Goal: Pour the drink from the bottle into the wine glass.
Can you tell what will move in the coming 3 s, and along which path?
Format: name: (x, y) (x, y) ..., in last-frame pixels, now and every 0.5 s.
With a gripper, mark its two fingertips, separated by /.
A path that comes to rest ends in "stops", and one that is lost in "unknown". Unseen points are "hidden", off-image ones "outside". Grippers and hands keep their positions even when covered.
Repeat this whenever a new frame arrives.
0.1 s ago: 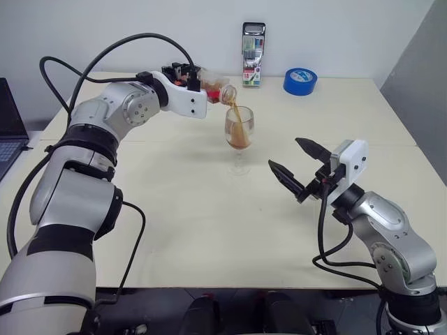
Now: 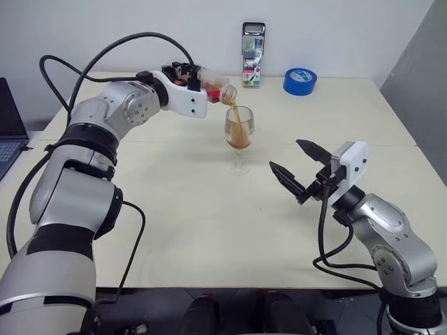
clear plastic drink bottle with red label: (200, 84) (201, 83) (201, 82) (202, 82) (188, 86) (160, 111) (151, 146)
left gripper: (198, 67)/(190, 93) (199, 66)/(191, 92) (200, 65)/(192, 91) (197, 68)/(195, 93) (175, 80)/(191, 97) (146, 114)/(171, 119) (138, 150)/(163, 150)
right gripper: (270, 162)/(296, 140) (271, 161)/(298, 139) (272, 159)/(300, 138) (272, 158)/(301, 137) (268, 164)/(295, 140) (262, 178)/(284, 150) (260, 188)/(279, 158)

